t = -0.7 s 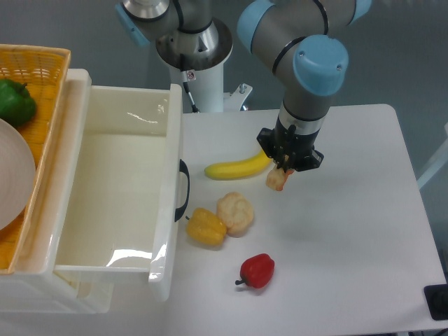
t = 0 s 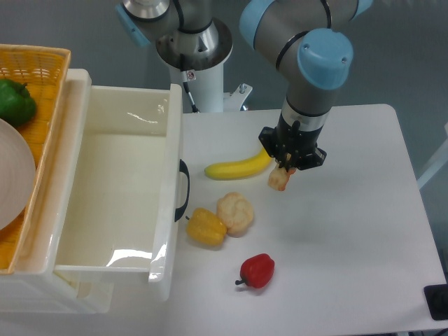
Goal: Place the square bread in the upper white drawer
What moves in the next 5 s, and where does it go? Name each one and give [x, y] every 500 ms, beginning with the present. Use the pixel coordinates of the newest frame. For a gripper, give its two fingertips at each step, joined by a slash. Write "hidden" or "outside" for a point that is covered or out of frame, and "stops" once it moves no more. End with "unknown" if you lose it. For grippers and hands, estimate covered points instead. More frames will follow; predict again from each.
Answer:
square bread slice: [281, 176] [275, 169] [269, 162] [258, 153] [226, 138] [194, 142] [162, 146] [142, 154] [139, 168] [129, 176] [130, 178]
gripper: [288, 171]/[286, 170] [288, 173]/[285, 171] [285, 161]/[282, 160] [261, 151]/[256, 150] [227, 133]/[222, 133] [188, 131]/[182, 129] [156, 138]/[148, 136] [148, 151]/[129, 145] [141, 156]/[119, 149] [140, 159]/[114, 150] [164, 160]/[114, 142]

